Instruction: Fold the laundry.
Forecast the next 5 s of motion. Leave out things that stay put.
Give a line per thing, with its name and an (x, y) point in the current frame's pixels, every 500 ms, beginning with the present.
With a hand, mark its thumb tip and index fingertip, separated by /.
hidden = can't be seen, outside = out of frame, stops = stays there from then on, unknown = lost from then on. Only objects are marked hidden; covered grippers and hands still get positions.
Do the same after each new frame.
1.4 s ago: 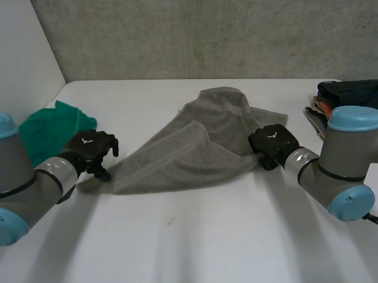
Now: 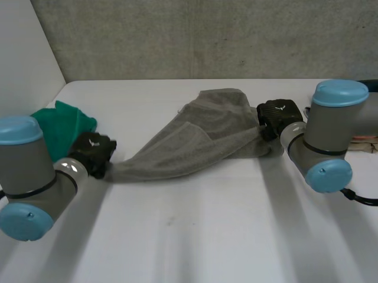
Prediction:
gray towel: (202, 139) (196, 144) (189, 150) (174, 137) (163, 127) (219, 159) (242, 7) (225, 111) (217, 140) (216, 142) (213, 137)
left robot hand: (104, 175)/(110, 167) (103, 129)/(109, 118) (103, 84)/(109, 70) (106, 45)/(112, 27) (103, 58)/(110, 39) (125, 134)/(132, 124) outside (111, 122)/(113, 111) (103, 131)/(106, 119) (102, 129)/(106, 118) (99, 136)/(104, 125)
right robot hand: (265, 136)/(261, 124) (245, 112)/(239, 82) (224, 88)/(216, 39) (247, 187)/(235, 137) (254, 163)/(253, 149) (292, 130)/(279, 118) (318, 22)/(311, 9) (292, 138)/(288, 111) (305, 169)/(299, 155) (298, 184)/(288, 157) (305, 165)/(298, 148)

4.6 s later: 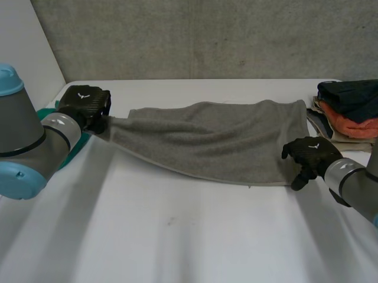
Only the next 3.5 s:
gray towel: (216, 142) (213, 136) (204, 176) (198, 6) (201, 106) (208, 163) (208, 160) (208, 157)
left robot hand: (103, 128)/(107, 117) (99, 138)/(103, 127) (93, 185)/(102, 171) outside (103, 148)/(106, 134) (90, 185)/(99, 172) (100, 148)/(107, 133) (113, 155)/(128, 120)
right robot hand: (295, 187)/(284, 156) (307, 159)/(301, 146) (322, 189)/(305, 175) outside (310, 147)/(297, 134) (324, 183)/(309, 171) (306, 150)/(290, 135) (292, 144)/(272, 108)

